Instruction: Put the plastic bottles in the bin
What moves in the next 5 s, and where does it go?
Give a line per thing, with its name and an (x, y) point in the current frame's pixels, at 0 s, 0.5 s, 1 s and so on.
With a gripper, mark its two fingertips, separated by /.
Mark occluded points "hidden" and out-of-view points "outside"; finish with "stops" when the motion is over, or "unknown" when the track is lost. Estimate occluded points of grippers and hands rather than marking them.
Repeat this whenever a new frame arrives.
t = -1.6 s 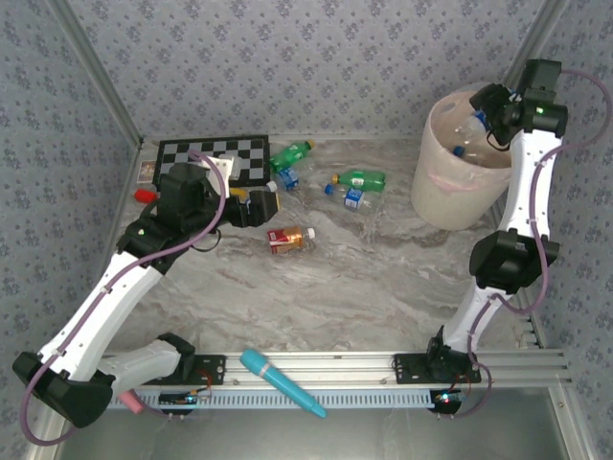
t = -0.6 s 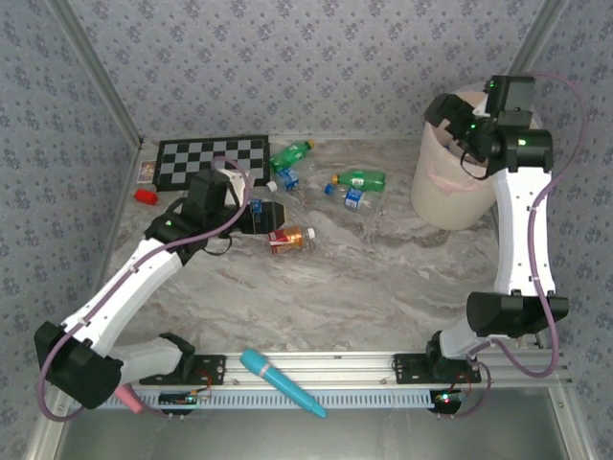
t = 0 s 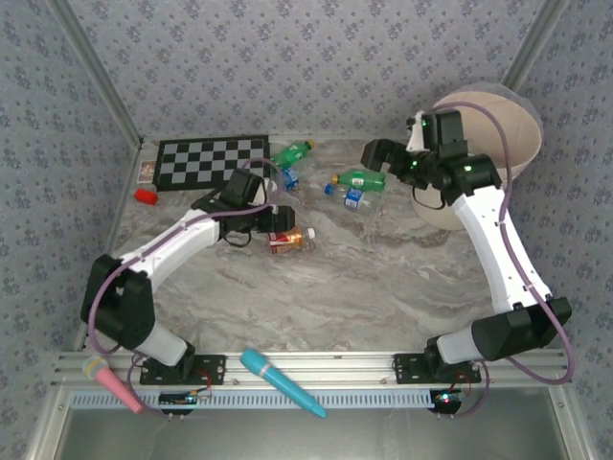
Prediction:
bottle with red and gold label: (290, 240) (291, 242) (292, 244) (293, 244) (295, 244) (300, 237) (307, 205) (310, 194) (313, 196) stops
robot's left gripper: (258, 222)/(289, 220) (267, 221)/(297, 221) (278, 240)/(304, 241) (280, 246)/(305, 251) (282, 251)/(302, 257) (287, 244)/(303, 248) (297, 213)/(313, 217) (300, 208)/(315, 211) (304, 212)/(319, 216) (304, 212)/(319, 216) (299, 209)/(323, 216)
robot's right gripper: (367, 157)/(399, 169) (351, 172)/(383, 182) (352, 172)/(384, 182) (351, 172)/(382, 183) (351, 174)/(382, 185) (351, 173)/(381, 186) (341, 170)/(359, 182) (317, 177)/(330, 187) (317, 170)/(329, 179) (310, 175)/(319, 182) (317, 174)/(323, 178)

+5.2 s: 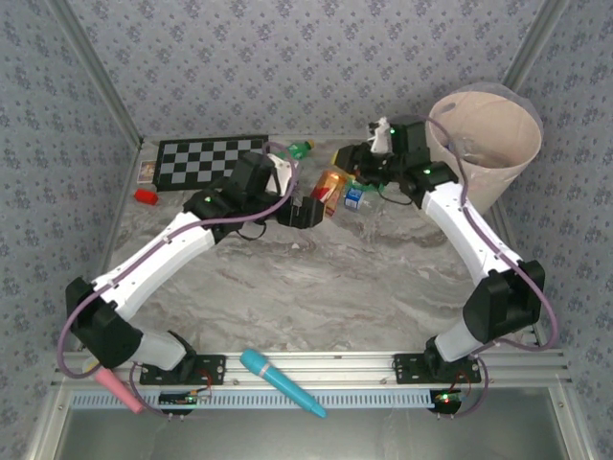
bottle with red and gold label: (329, 189) (407, 136) (489, 129) (491, 140) (486, 153) (482, 158) stops
clear bottle with white cap: hidden (251, 210) (251, 210) (251, 210) (251, 210) (251, 210) (251, 210) (251, 210) (252, 210) (260, 215) (263, 217)
robot's left gripper: (289, 201)/(320, 209) (268, 193)/(299, 196) (262, 195)/(293, 198) (255, 198)/(285, 201) (251, 197)/(282, 199) (243, 198)/(274, 196) (224, 207)/(254, 199) (211, 197)/(240, 185) (224, 195)/(249, 183) (232, 220)/(258, 209) (247, 234)/(273, 232)
robot's right gripper: (333, 162)/(339, 167) (424, 108)/(428, 115) (519, 106)/(522, 116) (531, 119)/(534, 129) (526, 105)/(540, 142) (485, 104)/(506, 137) (408, 125)/(439, 143) (358, 153)/(391, 159) (361, 159)/(395, 165) (354, 161)/(388, 167) (348, 163)/(382, 169)

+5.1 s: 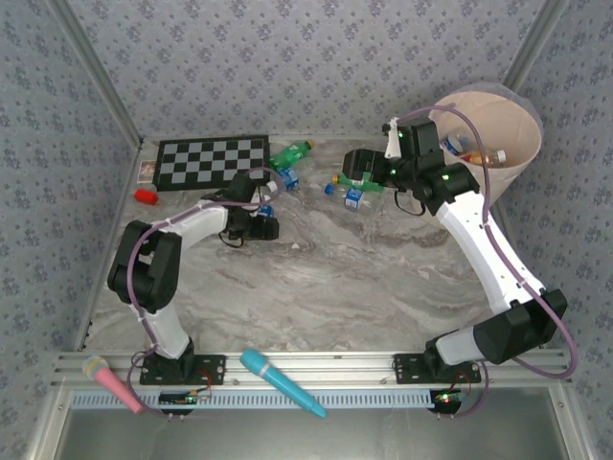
clear bottle with white cap: (263, 217) (263, 215) (289, 189) (314, 163) (327, 161) (357, 159) (448, 125) (493, 115) (486, 112) (462, 135) (459, 136)
robot's left gripper: (247, 234)/(272, 234) (250, 234)/(268, 235) (276, 199)/(292, 199) (310, 185)/(325, 185) (320, 189)/(335, 190) (308, 181)/(335, 185) (286, 179)/(314, 179) (282, 180)/(310, 181) (270, 181)/(299, 181) (268, 184)/(297, 184) (269, 190)/(299, 189)
robot's right gripper: (348, 164)/(381, 170) (348, 164)/(380, 171) (338, 155)/(365, 165) (327, 152)/(343, 162) (319, 160)/(332, 168) (348, 149)/(360, 160) (446, 109)/(454, 126) (498, 99)/(501, 121) (498, 83)/(500, 120) (497, 84)/(501, 122) (477, 82)/(490, 117)

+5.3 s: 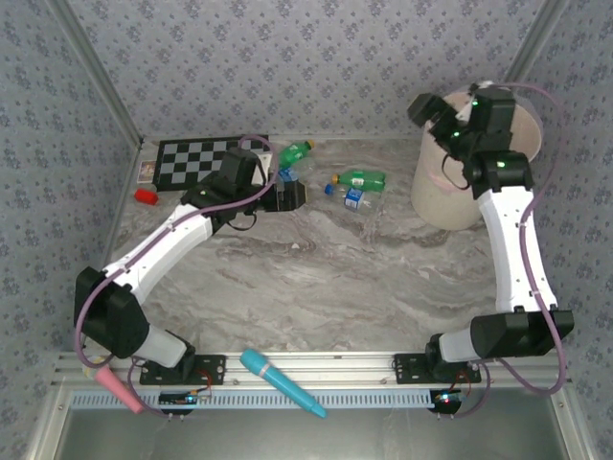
clear bottle with blue cap: (353, 197) (353, 197) (353, 197) (349, 199) (344, 201) (343, 201) (338, 205) (334, 209) (329, 213) (324, 213) (338, 185)
robot's left gripper: (271, 196)/(301, 194) (246, 197)/(277, 189) (226, 197)/(258, 188) (219, 202)/(252, 192) (219, 206)/(251, 195) (216, 209)/(248, 199) (216, 211)/(248, 201) (217, 211)/(249, 201) (216, 211)/(248, 201) (220, 211)/(251, 202) (224, 203)/(255, 197)
robot's right gripper: (417, 106)/(444, 129) (348, 169)/(382, 168) (334, 189)/(363, 180) (331, 205)/(358, 193) (325, 209)/(349, 196) (323, 211)/(347, 196) (321, 223)/(343, 203) (329, 213)/(352, 194) (321, 226)/(339, 209) (319, 230)/(333, 218) (320, 200)/(336, 190)

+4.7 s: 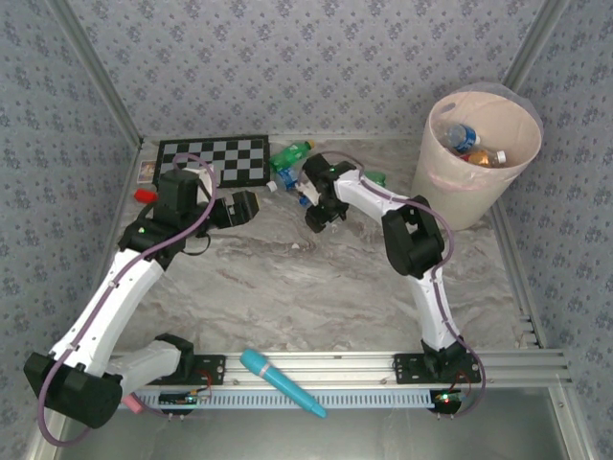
clear bottle with blue cap: (324, 212) (347, 167) (445, 108) (469, 112) (480, 124) (475, 138) stops
robot's left gripper: (221, 209)/(253, 201) (227, 195)/(257, 189) (236, 188)/(265, 183) (239, 186)/(267, 181) (232, 184)/(261, 179) (232, 184)/(261, 180) (232, 185)/(261, 180) (232, 189)/(261, 184) (226, 193)/(255, 184) (217, 197)/(247, 186) (210, 201)/(240, 190)
robot's right gripper: (319, 226)/(332, 215) (331, 175)/(349, 167) (426, 114)/(446, 118) (482, 103)/(494, 119) (470, 95)/(484, 128) (473, 94)/(492, 126) (408, 102)/(443, 117) (347, 145)/(382, 136) (345, 166)/(376, 156) (345, 177)/(374, 173) (342, 177)/(370, 175)

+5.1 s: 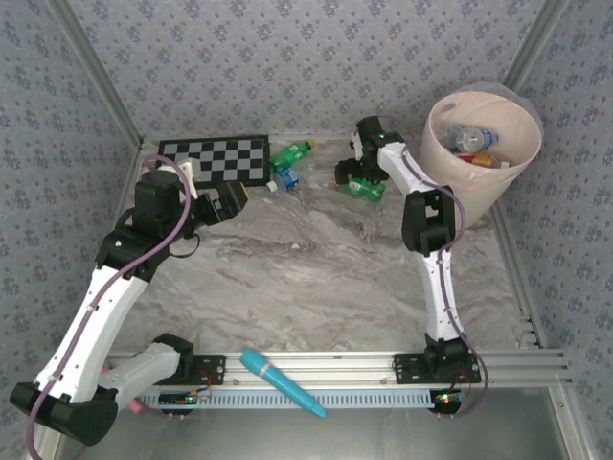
green bottle with yellow cap: (361, 186) (354, 192) (351, 191) (359, 175) (367, 159) (388, 143) (462, 128) (500, 131) (499, 138) (505, 140) (510, 142)
robot's left gripper: (210, 202)/(240, 191) (211, 204)/(242, 193) (211, 207)/(241, 196) (211, 209)/(241, 198) (234, 201)/(262, 194) (253, 169)/(277, 168) (259, 170)/(283, 169) (257, 170)/(281, 170) (254, 169)/(278, 170) (255, 171)/(279, 172) (249, 175)/(276, 173)
robot's right gripper: (343, 181)/(371, 178) (341, 204)/(366, 198) (339, 189)/(363, 185) (344, 192)/(362, 189) (346, 168)/(364, 163) (372, 135)/(393, 128) (477, 114)/(504, 113) (505, 114)/(531, 116) (490, 121)/(533, 123) (486, 115)/(530, 116) (408, 114)/(450, 107)

